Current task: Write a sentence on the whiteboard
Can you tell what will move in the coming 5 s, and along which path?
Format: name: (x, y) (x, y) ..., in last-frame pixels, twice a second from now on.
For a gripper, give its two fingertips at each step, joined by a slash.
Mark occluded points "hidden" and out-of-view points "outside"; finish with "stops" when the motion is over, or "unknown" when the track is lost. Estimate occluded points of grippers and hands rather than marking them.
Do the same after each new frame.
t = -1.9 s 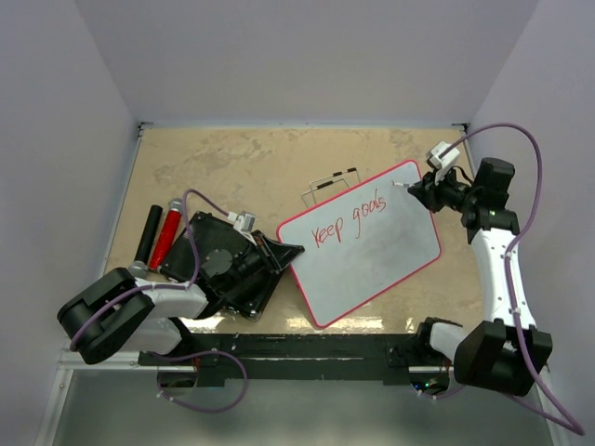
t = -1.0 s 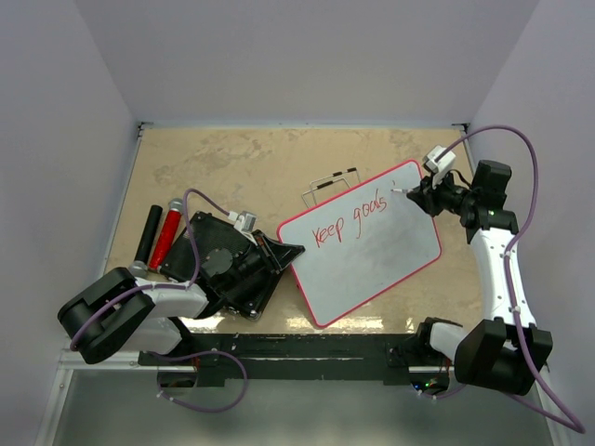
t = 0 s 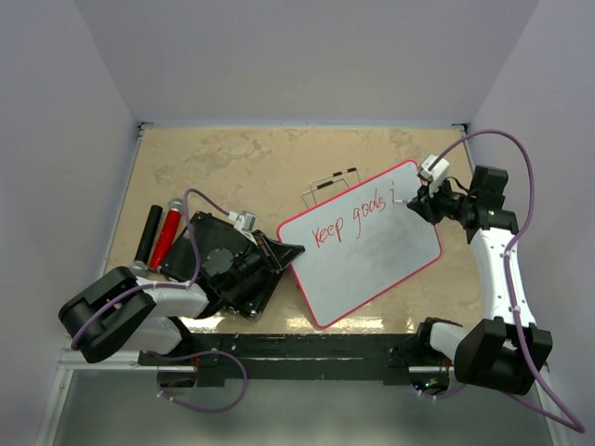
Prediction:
red-framed whiteboard: (360, 242) (360, 242) (360, 242) (360, 242) (360, 242) (360, 242) (361, 242) (362, 242) (363, 241) (367, 235) (370, 229)
white marker with red ink: (407, 203) (409, 192) (409, 191) (411, 198) (411, 190) (413, 188) (415, 197) (413, 189) (395, 213) (388, 224) (382, 240)
robot's left gripper: (303, 247)/(303, 247) (303, 247)/(303, 247) (303, 247)/(303, 247) (303, 247)/(303, 247) (303, 247)/(303, 247) (303, 247)/(304, 247) (304, 247)/(304, 247) (304, 246)/(304, 246) (304, 243)/(305, 243) (310, 236)/(310, 236) (314, 230)/(314, 231)
robot's right gripper: (409, 204)/(412, 201) (412, 194)/(415, 191) (412, 193)/(415, 190) (412, 200)/(414, 197) (413, 191)/(415, 189) (415, 189)/(418, 187) (417, 198)/(420, 196) (416, 189)/(419, 185) (396, 216)/(398, 212) (391, 225)/(392, 221) (384, 242)/(385, 238)

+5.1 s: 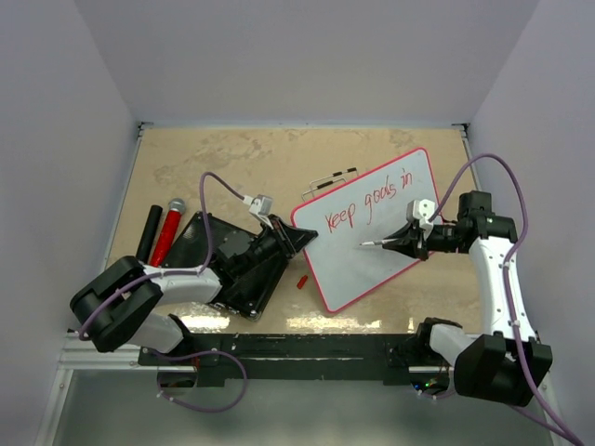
white marker with red ink: (381, 242) (379, 244) (379, 244) (379, 244) (380, 244) (382, 245) (385, 245) (387, 240) (387, 210) (384, 220) (378, 228)
robot's right gripper: (383, 244)/(384, 240) (381, 245)/(381, 241) (382, 246)/(382, 241) (382, 246)/(383, 241) (382, 246)/(383, 242) (385, 246)/(385, 242) (387, 247)/(387, 243) (389, 243)/(390, 239) (391, 209)/(393, 205) (389, 220)/(390, 216) (387, 234)/(387, 230)

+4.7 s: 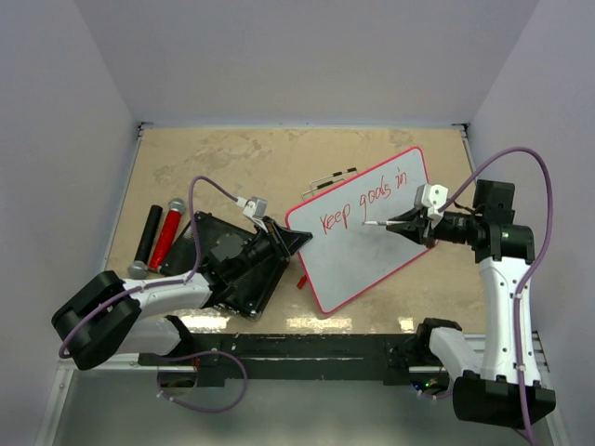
white marker with red ink: (383, 223) (376, 231) (369, 238) (368, 244) (370, 250) (371, 252) (372, 253) (373, 254) (373, 252) (373, 247) (374, 242)
robot's right gripper: (388, 225)/(389, 220) (383, 239)/(384, 234) (372, 239)/(372, 234) (370, 242)/(370, 238) (372, 253)/(372, 249) (374, 253)/(374, 249) (375, 254)/(375, 250) (375, 254)/(375, 250) (375, 255)/(375, 251) (376, 248)/(376, 244) (377, 243)/(378, 239)

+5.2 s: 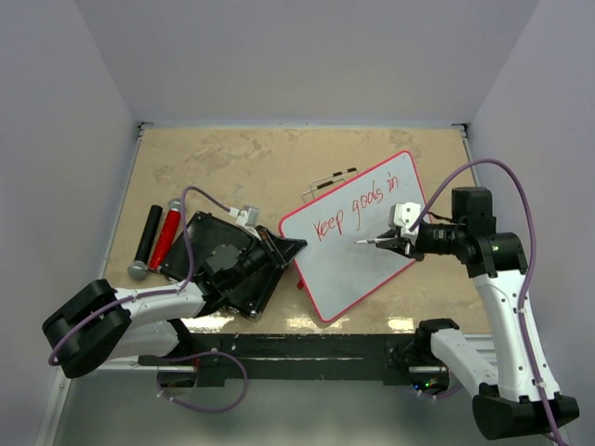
white marker with red ink: (375, 241) (376, 229) (377, 221) (375, 237) (375, 243) (368, 250) (355, 249) (350, 246) (348, 246) (348, 250) (353, 250)
robot's right gripper: (378, 242)/(378, 237) (379, 237)/(380, 233) (380, 221)/(381, 216) (377, 238)/(378, 234) (377, 244)/(378, 240) (372, 249)/(372, 245) (354, 249)/(354, 245) (351, 247)/(351, 242) (348, 247)/(348, 243) (349, 251)/(349, 247) (355, 254)/(355, 250)

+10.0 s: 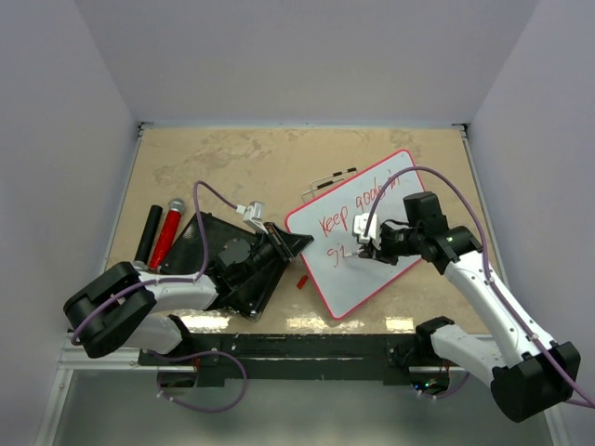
white marker with red ink: (359, 253) (362, 242) (363, 241) (362, 245) (361, 248) (362, 241) (365, 248) (363, 242) (365, 230) (366, 227) (367, 241)
robot's right gripper: (360, 253)/(360, 249) (363, 242)/(364, 238) (364, 241)/(365, 237) (360, 243)/(361, 239) (364, 248)/(365, 244) (363, 240)/(364, 236) (366, 246)/(367, 242) (364, 254)/(365, 250) (369, 227)/(370, 223) (366, 225)/(368, 222) (368, 242)/(369, 238)

